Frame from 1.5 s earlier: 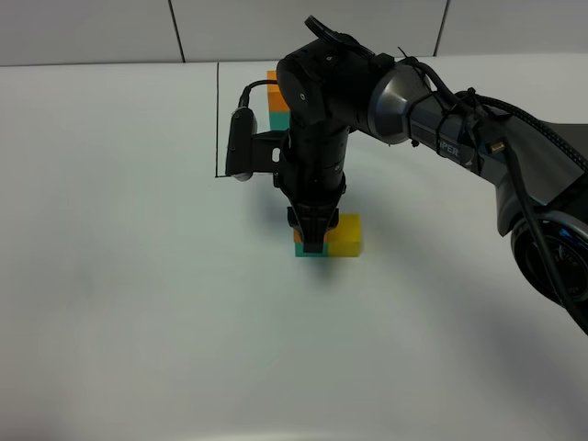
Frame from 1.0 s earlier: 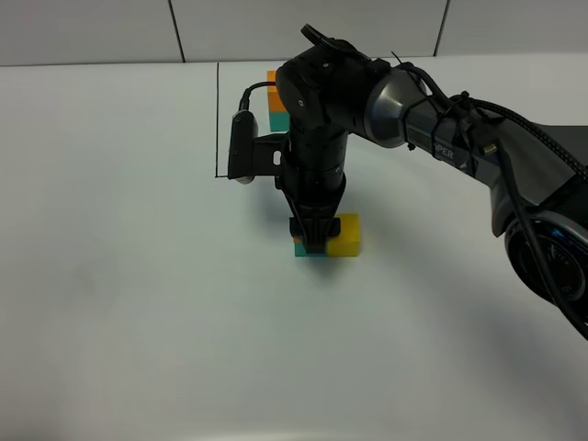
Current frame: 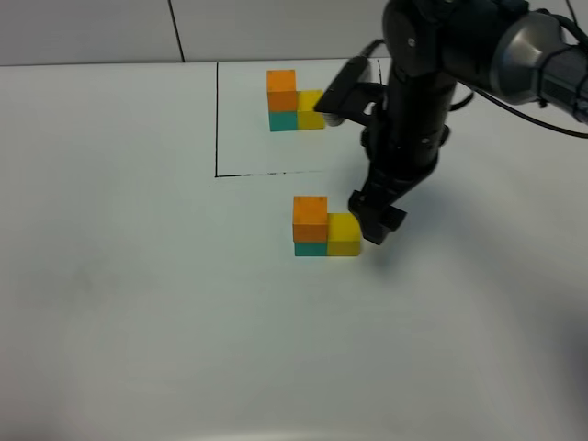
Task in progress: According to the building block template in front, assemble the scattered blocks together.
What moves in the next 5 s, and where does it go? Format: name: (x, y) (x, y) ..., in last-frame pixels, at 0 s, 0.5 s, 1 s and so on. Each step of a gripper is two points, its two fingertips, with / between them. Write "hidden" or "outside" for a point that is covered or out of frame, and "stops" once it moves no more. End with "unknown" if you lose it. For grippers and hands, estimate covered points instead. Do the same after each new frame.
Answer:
black robot gripper: (375, 242)/(358, 209) (434, 200)/(423, 170) (493, 158)/(488, 131) (531, 111)/(529, 86) (545, 61)/(542, 39) (584, 60)/(581, 39) outside outside outside outside outside

